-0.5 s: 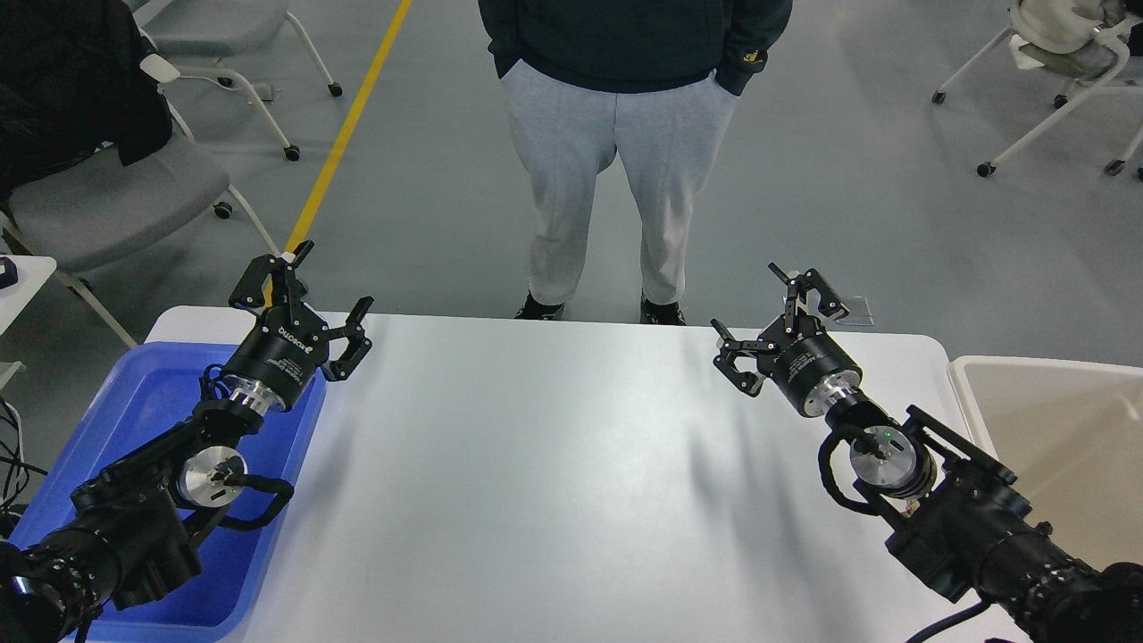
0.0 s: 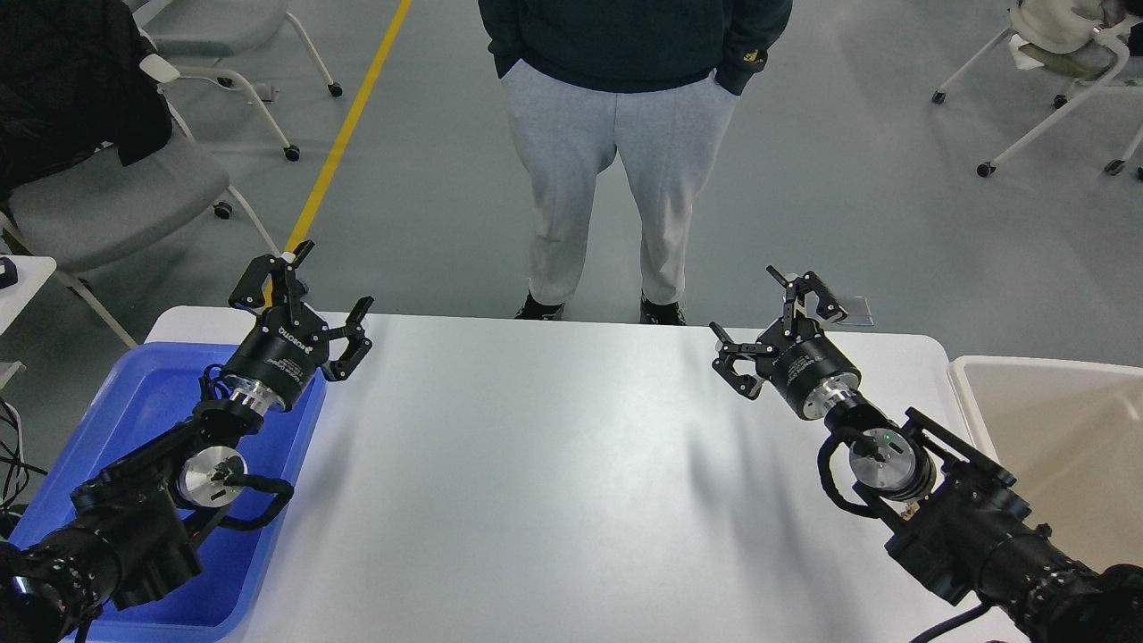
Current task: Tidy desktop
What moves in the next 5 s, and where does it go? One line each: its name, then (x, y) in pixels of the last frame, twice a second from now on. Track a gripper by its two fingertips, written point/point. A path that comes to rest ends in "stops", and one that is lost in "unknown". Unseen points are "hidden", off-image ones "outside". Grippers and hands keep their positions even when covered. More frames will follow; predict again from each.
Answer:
crumpled brown paper ball: hidden hidden hidden (931, 518) (931, 518) (930, 518) (929, 518) (927, 518) (935, 521) (959, 461) (1047, 366)
robot's right gripper: (778, 271)/(725, 320) (804, 239)/(749, 293) (831, 225)/(811, 294) (851, 354)/(894, 384) (873, 441)/(931, 443) (884, 465)/(945, 461) (887, 484)/(947, 479) (880, 498)/(935, 496) (911, 508)/(911, 508) (920, 450)/(920, 450) (1013, 345)/(1013, 345)

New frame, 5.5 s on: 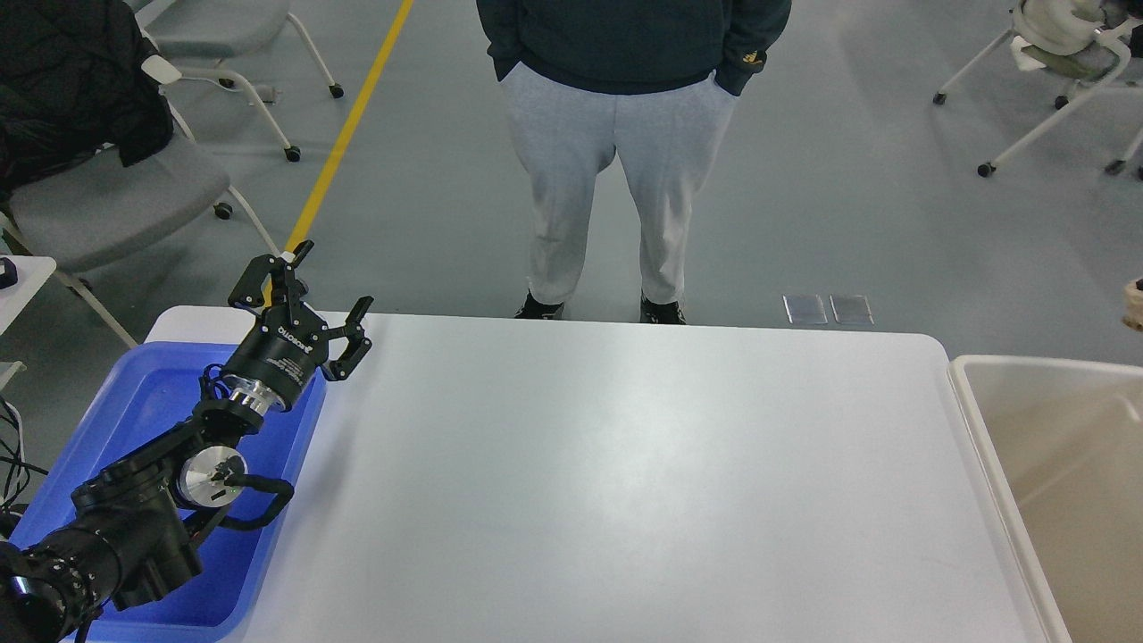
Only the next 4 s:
crumpled brown paper ball: (1138, 305) (1119, 396) (1103, 472) (1102, 484) hidden hidden hidden hidden hidden
robot's right gripper: outside outside (1133, 471)/(1133, 471) outside/(1106, 517) outside/(1116, 514) (1117, 343)/(1062, 399) (962, 178)/(897, 236) (849, 216)/(784, 264) (836, 290)/(778, 333)

